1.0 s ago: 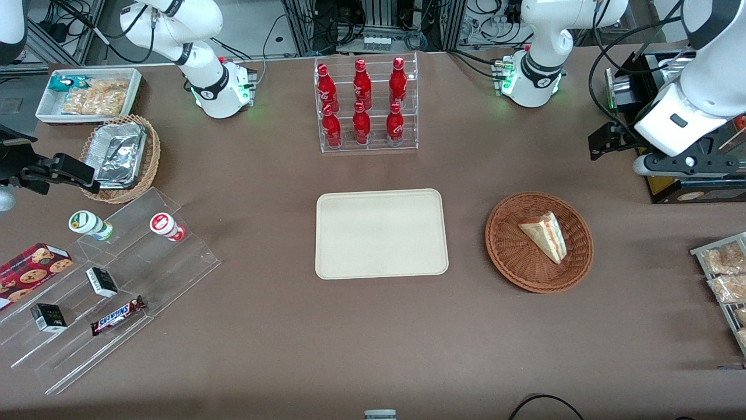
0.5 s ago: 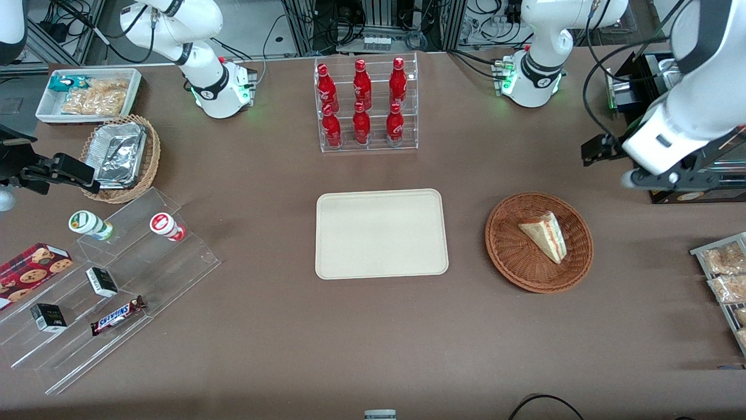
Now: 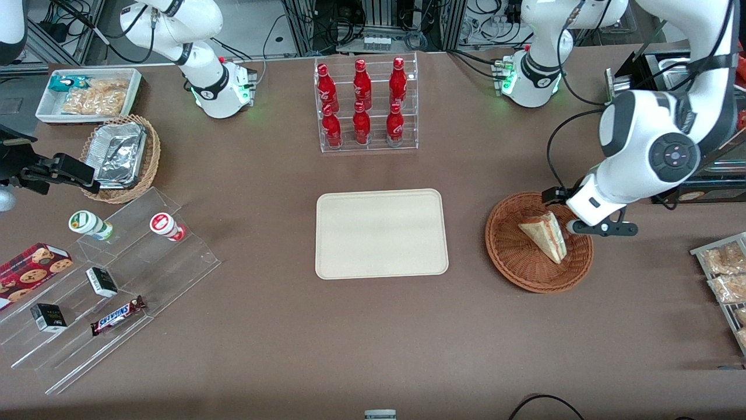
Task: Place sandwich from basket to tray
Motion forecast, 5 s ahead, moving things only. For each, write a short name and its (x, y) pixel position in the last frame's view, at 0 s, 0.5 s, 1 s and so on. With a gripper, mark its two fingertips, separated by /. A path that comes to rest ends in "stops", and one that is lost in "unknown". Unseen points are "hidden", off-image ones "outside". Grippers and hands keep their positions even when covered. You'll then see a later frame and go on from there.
triangular sandwich: (544, 236) (544, 236) (544, 236) (544, 236) (542, 237) (464, 233) (437, 233) (410, 233) (387, 232) stops
gripper: (548, 203)/(584, 205) (539, 217)/(570, 208) (538, 232)/(559, 213) (539, 235)/(551, 221) (538, 229)/(543, 226) (465, 216)/(470, 215) (402, 209)/(407, 208) (389, 218)/(394, 217) (376, 224)/(394, 221) (389, 231)/(422, 223) (450, 228)/(488, 222)

